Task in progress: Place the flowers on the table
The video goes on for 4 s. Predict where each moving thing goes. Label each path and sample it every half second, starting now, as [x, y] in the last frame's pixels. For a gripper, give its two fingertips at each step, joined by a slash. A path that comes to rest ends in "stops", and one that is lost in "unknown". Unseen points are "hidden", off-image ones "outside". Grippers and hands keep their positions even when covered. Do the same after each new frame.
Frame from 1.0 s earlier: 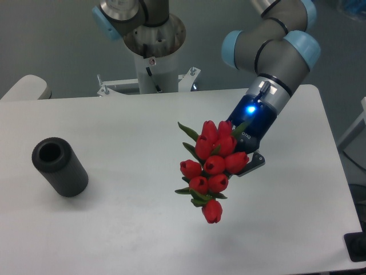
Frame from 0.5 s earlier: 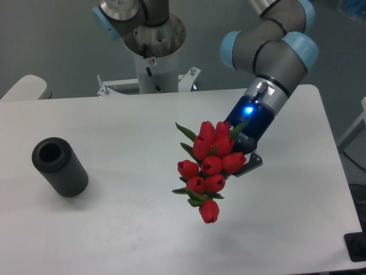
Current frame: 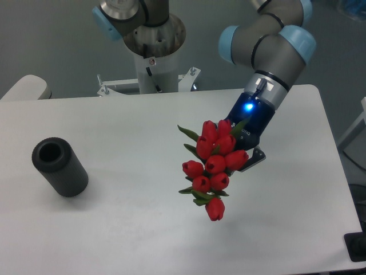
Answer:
red tulip bouquet: [213, 166] [206, 166] [183, 167] [172, 158] [166, 155] [162, 157] [158, 160] stops
gripper: [218, 183]/[205, 174] [225, 178]/[213, 171] [198, 172]/[189, 166] [188, 158]/[181, 152] [182, 156]/[176, 149] [173, 159]/[168, 152] [175, 166]/[163, 151] [185, 174]/[169, 154] [216, 192]/[194, 172]

